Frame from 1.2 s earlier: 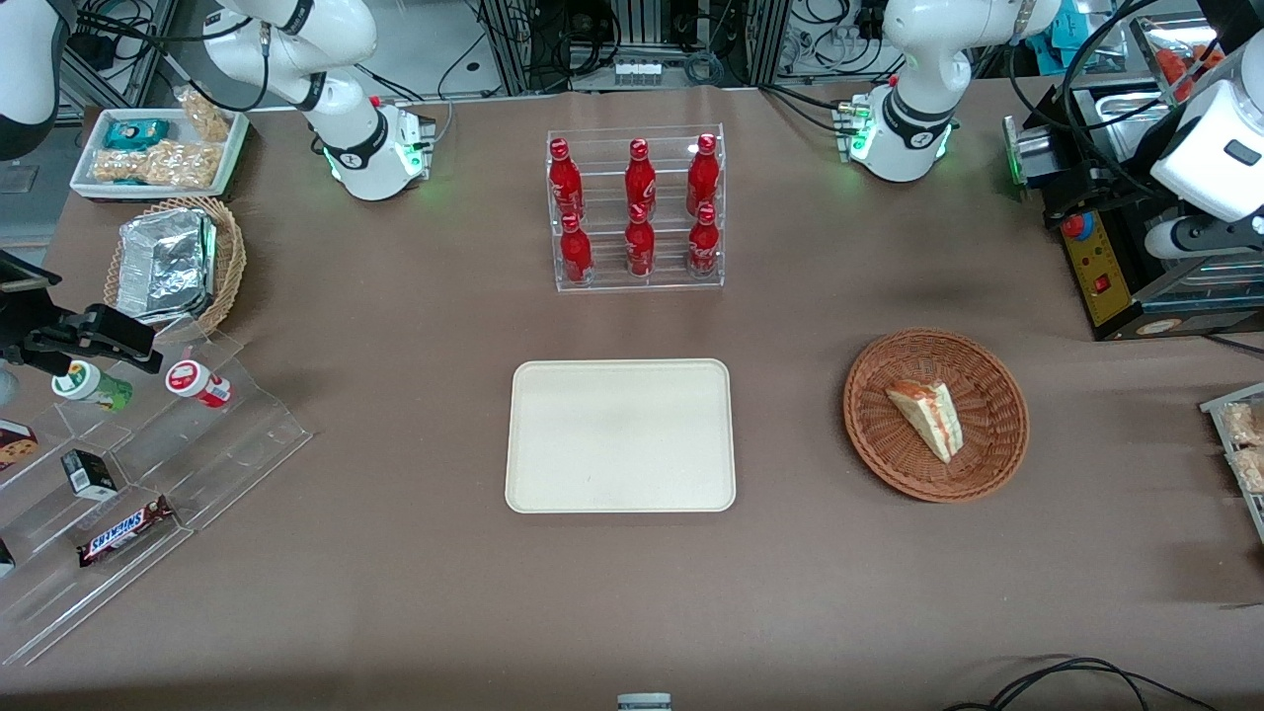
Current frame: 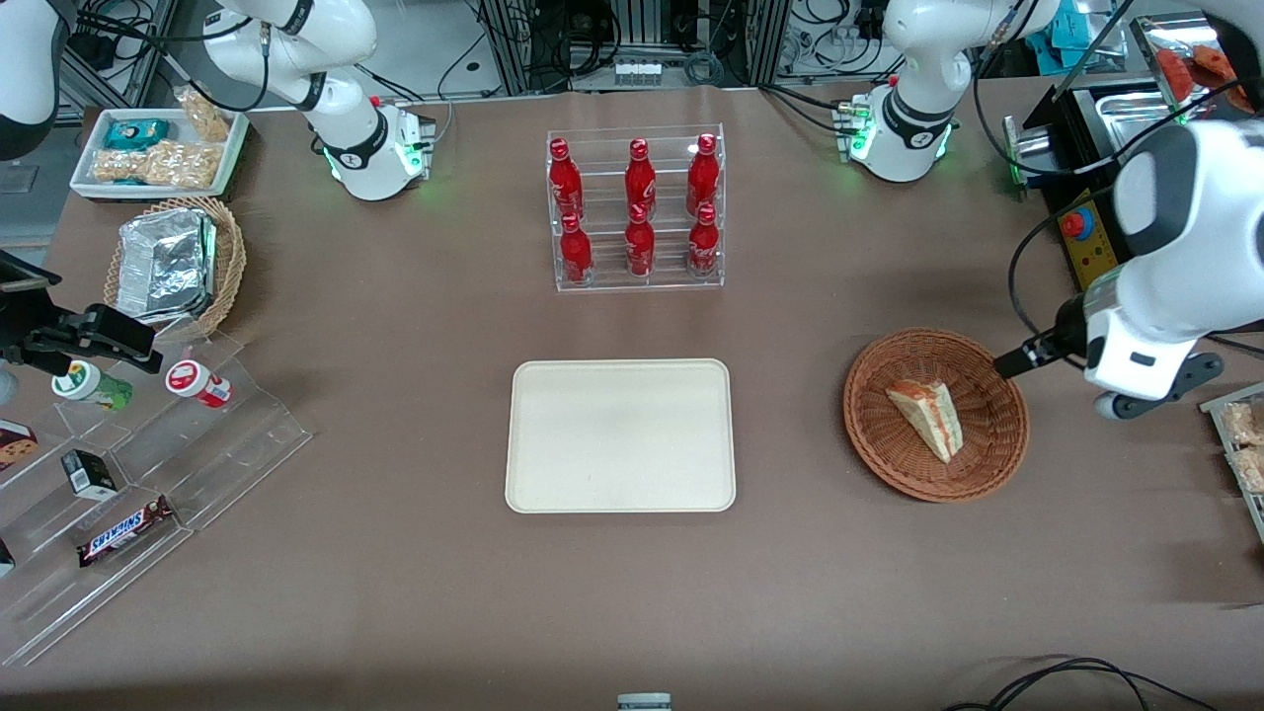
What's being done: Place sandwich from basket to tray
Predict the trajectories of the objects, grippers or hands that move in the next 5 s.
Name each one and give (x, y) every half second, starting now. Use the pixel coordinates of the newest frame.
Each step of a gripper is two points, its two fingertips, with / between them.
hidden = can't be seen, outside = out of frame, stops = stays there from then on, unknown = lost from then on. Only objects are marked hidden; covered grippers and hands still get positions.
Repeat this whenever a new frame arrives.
triangular sandwich: (928, 417) (928, 417) (928, 417) (928, 417) (928, 417) (888, 413) (836, 412) (747, 416) (658, 420) (634, 427) (629, 433)
gripper: (1001, 366)/(1059, 337) (964, 412)/(1005, 375) (945, 438)/(981, 401) (927, 437)/(962, 401) (913, 423)/(942, 393) (919, 412)/(928, 403) (809, 382)/(818, 379) (682, 359)/(691, 358) (644, 396)/(656, 394) (631, 414)/(644, 413) (623, 420)/(640, 418)

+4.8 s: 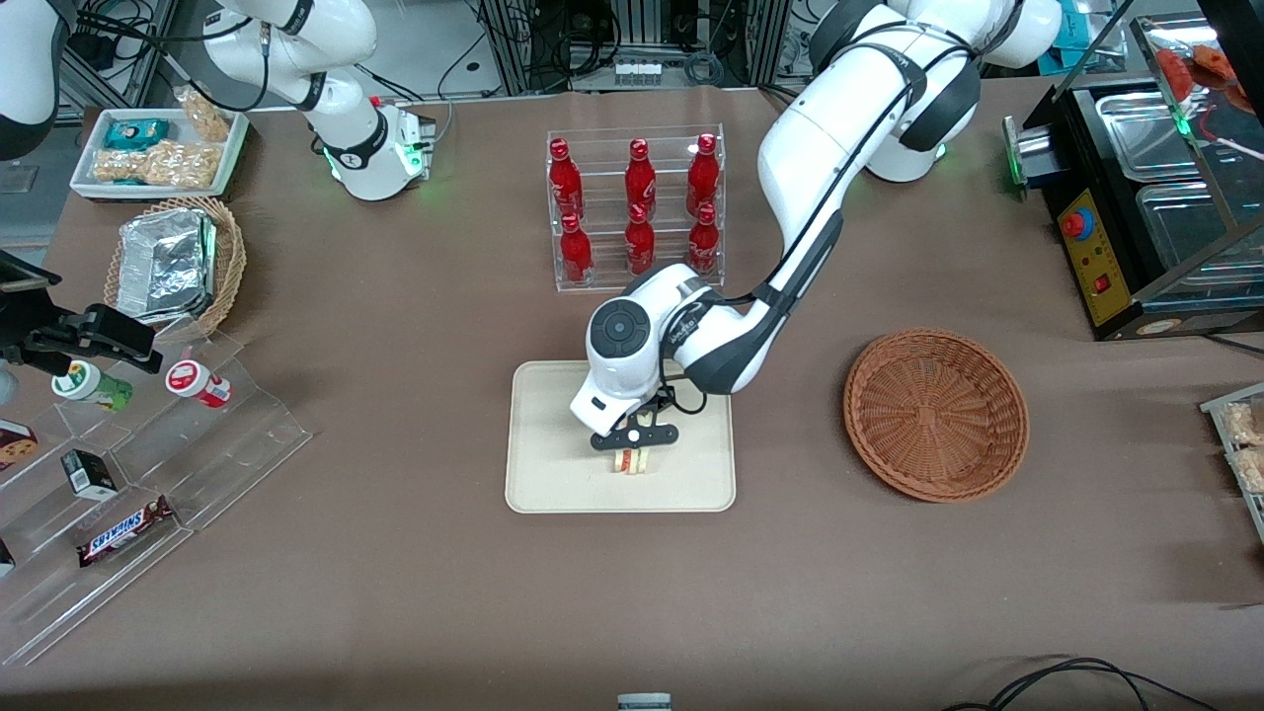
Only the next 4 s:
gripper: (628, 417)/(641, 415) (613, 422)/(645, 417) (620, 417)/(675, 405) (702, 382)/(764, 375) (883, 314)/(948, 317) (985, 273)/(1057, 270) (1042, 218)/(1122, 209) (1081, 198)/(1171, 184) (1091, 207)/(1177, 193)

